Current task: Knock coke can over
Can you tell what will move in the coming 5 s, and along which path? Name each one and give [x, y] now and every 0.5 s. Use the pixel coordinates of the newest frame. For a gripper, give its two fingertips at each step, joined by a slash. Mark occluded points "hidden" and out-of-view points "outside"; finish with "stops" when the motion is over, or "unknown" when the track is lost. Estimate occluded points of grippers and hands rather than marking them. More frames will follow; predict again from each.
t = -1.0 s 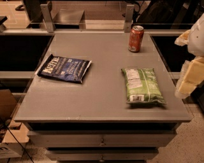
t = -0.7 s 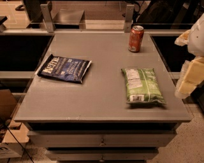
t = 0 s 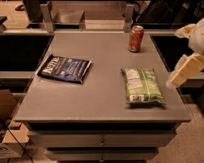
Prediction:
robot gripper: [169, 85]/[176, 34] [163, 72]/[177, 25] [157, 69]/[175, 24] [142, 56]/[164, 22] [133, 48]/[157, 22] [128, 42]/[152, 22] [125, 41]/[146, 25] [124, 43]/[142, 29] [124, 44]/[136, 32] [127, 41]/[131, 34] [127, 39]/[131, 32]

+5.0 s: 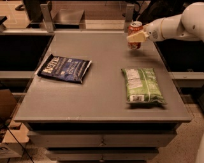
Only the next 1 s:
red coke can: [135, 35] [132, 38] [130, 50]
robot gripper: [127, 39]/[131, 32] [127, 44]/[128, 36] [128, 58]/[127, 48]

